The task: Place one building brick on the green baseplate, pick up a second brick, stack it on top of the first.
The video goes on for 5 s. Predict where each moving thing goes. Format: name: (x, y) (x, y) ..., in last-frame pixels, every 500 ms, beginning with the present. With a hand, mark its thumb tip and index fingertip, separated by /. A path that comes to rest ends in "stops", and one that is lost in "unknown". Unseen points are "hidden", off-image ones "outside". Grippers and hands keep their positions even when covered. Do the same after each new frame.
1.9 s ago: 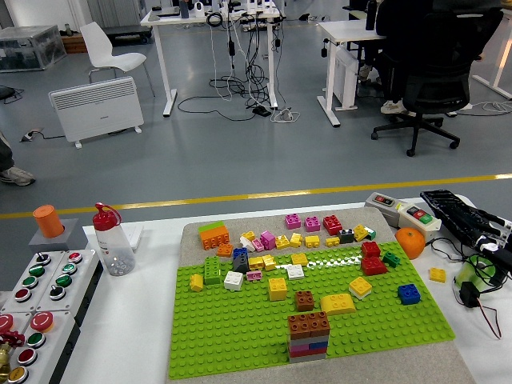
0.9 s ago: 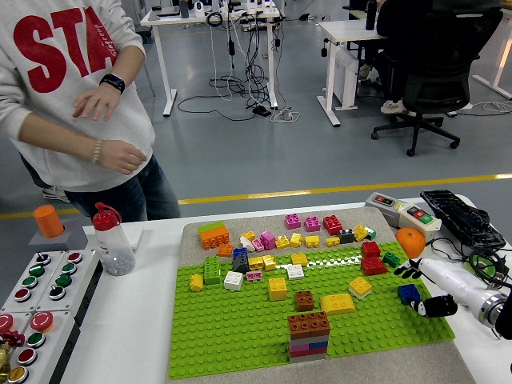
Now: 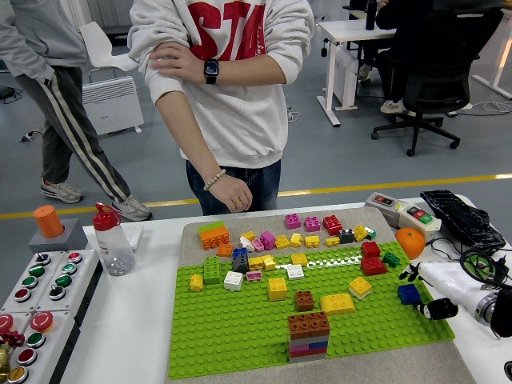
blue square brick: (409, 294) (409, 294) (408, 294) (408, 294) (404, 287) (402, 267) (364, 273) (344, 285) (340, 292) (341, 294) (364, 294)
flat black electronic device: (462, 218) (462, 218) (462, 218) (462, 218) (462, 218) (462, 218) (462, 218) (462, 218) (463, 218) (466, 198) (462, 161)
white five-fingered robot hand: (415, 305)/(399, 278) (417, 303)/(402, 278) (416, 303)/(404, 281) (416, 302)/(403, 284) (411, 295)/(400, 277) (407, 276)/(399, 257) (370, 282)/(358, 262) (351, 294)/(338, 274) (348, 302)/(336, 282) (348, 302)/(336, 282) (371, 304)/(360, 284)
human hand (bead bracelet) on the left: (247, 197)/(248, 208) (213, 198)/(209, 208) outside outside (136, 181)/(134, 190) outside outside outside outside outside outside
human hand (black watch) on the right: (160, 47)/(150, 56) (274, 147)/(277, 161) (330, 169)/(331, 176) (338, 175)/(339, 180) outside outside outside outside outside outside outside
human hand (grey jacket) on the left: outside outside outside outside outside outside (368, 74)/(366, 84) (411, 134)/(403, 147) (442, 185)/(428, 195) (444, 174)/(430, 176) (435, 148)/(426, 154)

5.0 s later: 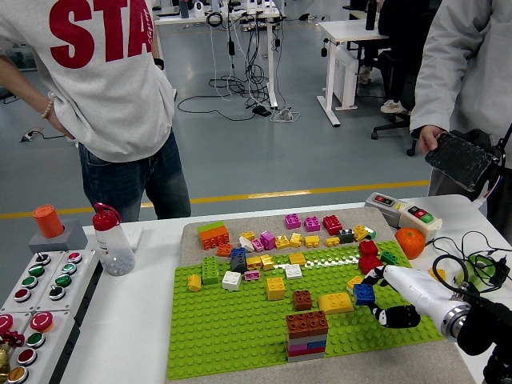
blue square brick: (364, 294) (351, 282) (349, 285) (339, 290) (334, 286) (327, 287) (323, 287) (321, 287) (322, 288) (329, 294) (332, 296)
green baseplate: (303, 306) (303, 306) (303, 306) (303, 306) (303, 306) (303, 306) (306, 305) (317, 300) (321, 295) stops
multicoloured brick tower: (306, 336) (306, 336) (306, 336) (306, 336) (306, 336) (306, 336) (309, 335) (321, 329) (324, 323) stops
long rounded yellow brick: (336, 303) (336, 303) (336, 303) (336, 303) (336, 303) (336, 303) (338, 302) (349, 298) (352, 293) stops
flat black electronic device: (462, 161) (458, 93) (489, 24) (487, 8) (496, 0) (496, 1) (494, 4) (494, 10) stops
white five-fingered robot hand: (371, 304)/(360, 284) (358, 292)/(347, 271) (356, 296)/(345, 275) (346, 299)/(335, 279) (342, 296)/(330, 275) (334, 296)/(323, 275) (331, 297)/(319, 276) (329, 297)/(317, 275) (330, 298)/(318, 276) (337, 304)/(325, 282) (340, 307)/(328, 284)
human hand (bead bracelet) on the left: outside outside outside (70, 127)/(76, 134) (69, 165)/(70, 170) (90, 193)/(86, 202) (180, 240)/(170, 267) (203, 255)/(186, 282) (213, 259)/(193, 284) stops
human hand (black watch) on the right: outside outside outside outside outside (192, 145)/(198, 148) (279, 199)/(307, 202) (304, 229)/(336, 237) (313, 241)/(346, 248) (311, 240)/(345, 246) (311, 233)/(348, 241)
human hand (grey jacket) on the left: (435, 148)/(426, 154) (426, 129)/(440, 128) (472, 52)/(474, 70) (454, 10)/(456, 21) (462, 0)/(464, 4) (462, 0)/(464, 4) (462, 0)/(464, 5) (463, 1)/(464, 6) (463, 1)/(464, 7) (462, 1)/(463, 8) (458, 1)/(461, 7)
human hand (grey jacket) on the right: outside (490, 88)/(477, 112) (505, 33)/(473, 50) (505, 18)/(494, 29) (509, 2)/(501, 10) (510, 2)/(504, 10) (510, 3)/(505, 12) outside outside outside outside

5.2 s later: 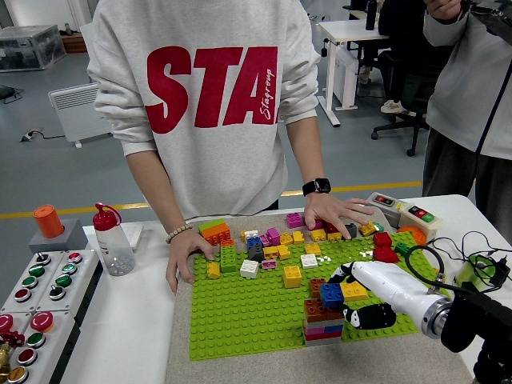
blue square brick: (332, 295) (327, 297) (323, 301) (322, 305) (321, 307) (318, 307) (322, 306) (328, 309) stops
flat black electronic device: (496, 14) (505, 18) (503, 32) (499, 33) (500, 32) (501, 34) (503, 35) (500, 39) (491, 39) (484, 30) (482, 28)
white five-fingered robot hand: (340, 306)/(327, 283) (336, 309)/(322, 284) (333, 312)/(319, 288) (331, 316)/(317, 292) (330, 316)/(317, 294) (327, 318)/(314, 294) (330, 317)/(317, 294) (337, 319)/(324, 296) stops
human hand (black watch) on the right: (311, 229)/(350, 238) (283, 230)/(318, 245) (283, 237)/(315, 254) stops
human hand (grey jacket) on the left: (456, 2)/(460, 6) (456, 0)/(462, 5) (473, 4)/(475, 15) (494, 10)/(486, 28) (498, 10)/(485, 24) (502, 8)/(486, 22) (497, 8)/(488, 22) (493, 22)/(494, 39) (480, 38)/(502, 56) (471, 37)/(501, 43) (468, 38)/(501, 36)

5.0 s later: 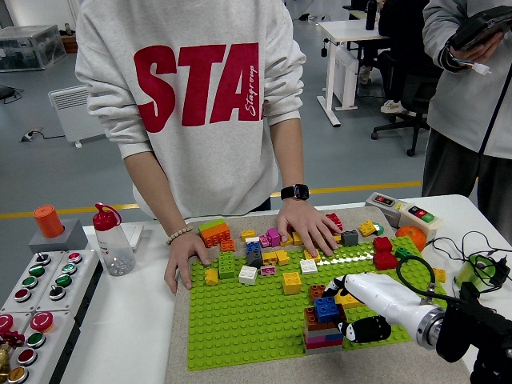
flat black electronic device: (482, 28) (484, 39) (496, 61) (507, 43) (505, 37) (501, 46) (480, 80) (470, 97) (467, 109) (468, 140) (460, 191)
white five-fingered robot hand: (334, 320)/(322, 297) (334, 321)/(321, 298) (333, 321)/(321, 298) (332, 321)/(320, 297) (331, 323)/(320, 298) (332, 323)/(319, 294) (332, 324)/(319, 293) (331, 326)/(320, 292) (331, 314)/(321, 271) (323, 280)/(317, 235) (314, 263)/(303, 265)
human hand (bead bracelet) on the left: (209, 264)/(190, 289) (209, 264)/(190, 289) (209, 264)/(190, 289) (209, 264)/(190, 289) (209, 263)/(190, 289) (209, 261)/(192, 292) (200, 261)/(185, 295) (191, 253)/(178, 284) (195, 256)/(186, 282) (199, 258)/(189, 282) (202, 261)/(190, 282)
human hand (grey jacket) on the left: (468, 38)/(501, 36) (465, 47)/(487, 52) (509, 32)/(496, 48) (510, 26)/(497, 40) (508, 18)/(493, 39) (507, 18)/(492, 60) (462, 63)/(452, 82) (447, 86)/(439, 101) (446, 98)/(438, 113) (442, 127)/(431, 141) (435, 171)/(420, 173)
human hand (grey jacket) on the right: outside outside (510, 60)/(492, 74) (510, 44)/(497, 55) (510, 45)/(498, 54) (510, 49)/(498, 61) (510, 84)/(493, 99) (505, 87)/(483, 113) (500, 96)/(487, 118) (503, 135)/(495, 154) (497, 191)/(486, 210)

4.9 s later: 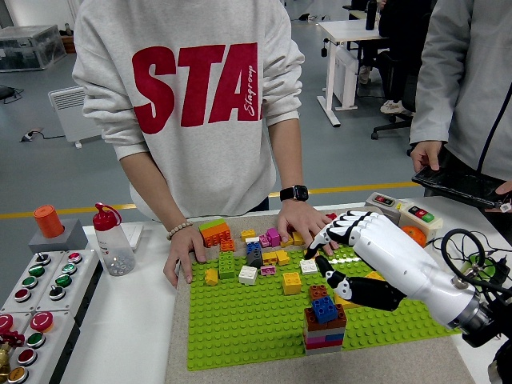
flat black electronic device: (462, 187) (450, 204) stops
white five-fingered robot hand: (318, 258)/(306, 258) (300, 286)/(289, 294) (304, 299)/(296, 305) (310, 303)/(304, 310) (315, 307)/(310, 312) (323, 311)/(314, 310) (324, 312)/(315, 310) (325, 313)/(316, 311) (326, 313)/(318, 313) (326, 310)/(317, 311) (322, 296)/(313, 300)
human hand (black watch) on the right: (284, 241)/(315, 256) (284, 241)/(315, 256) (284, 241)/(315, 256) (284, 241)/(315, 256) (284, 241)/(315, 256) (284, 241)/(315, 256) (284, 241)/(315, 256) (284, 241)/(315, 256) (284, 241)/(315, 256) (285, 237)/(316, 253) (291, 216)/(323, 241)
human hand (grey jacket) on the left: (436, 169)/(421, 172) (432, 181)/(418, 179) (441, 179)/(424, 179) (431, 173)/(420, 175) (435, 138)/(427, 141) (510, 68)/(504, 77) (508, 67)/(502, 78) (501, 98)/(486, 115) (484, 87)/(482, 101) (491, 78)/(489, 88) (490, 82)/(488, 91)
human hand (grey jacket) on the right: (497, 191)/(486, 210) outside (484, 275)/(467, 292) (500, 270)/(491, 282) outside outside outside outside outside outside outside

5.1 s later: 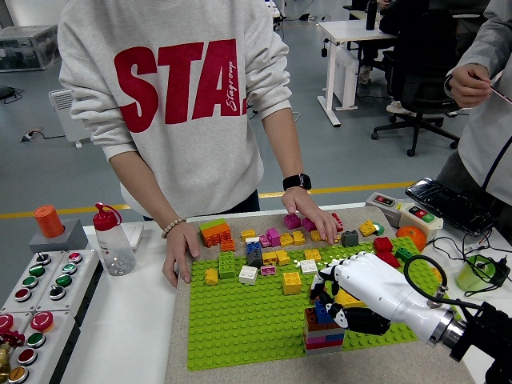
long rounded yellow brick: (351, 298) (351, 298) (351, 298) (351, 298) (351, 298) (351, 298) (358, 296) (382, 296) (403, 302) stops
yellow and white brick: hidden (374, 282) (374, 282) (374, 282) (374, 282) (374, 282) (374, 282) (375, 281) (375, 279) hidden (362, 268)
white five-fingered robot hand: (321, 293)/(312, 298) (356, 241)/(345, 245) (410, 242)/(395, 217) (408, 271)/(384, 239) (391, 288)/(362, 258) (386, 296)/(357, 269) (392, 293)/(361, 266) (409, 279)/(383, 249) (432, 269)/(413, 238) (427, 286)/(414, 255) (404, 310)/(396, 277)
human hand (bead bracelet) on the left: (196, 256)/(188, 281) (179, 225)/(179, 252) (172, 206)/(174, 228) (175, 206)/(174, 227) (174, 208)/(167, 228) (186, 202)/(182, 219) (321, 260)/(333, 278) (363, 288)/(383, 307) (378, 282)/(397, 301) (354, 243)/(366, 261) (326, 201)/(330, 217)
human hand (black watch) on the right: (292, 212)/(324, 238) (270, 177)/(302, 194) (240, 176)/(253, 176) (294, 179)/(310, 182) (350, 249)/(372, 252) (334, 282)/(354, 294) (310, 235)/(330, 249) (305, 238)/(333, 256) stops
human hand (grey jacket) on the left: (490, 82)/(488, 91) (436, 86)/(430, 90) (424, 94)/(414, 90) (423, 83)/(411, 80) (504, 32)/(510, 38) (510, 46)/(510, 58) (510, 51)/(510, 64) (510, 69)/(510, 85) (510, 92)/(510, 108) (506, 111)/(503, 126) (497, 134)/(493, 145)

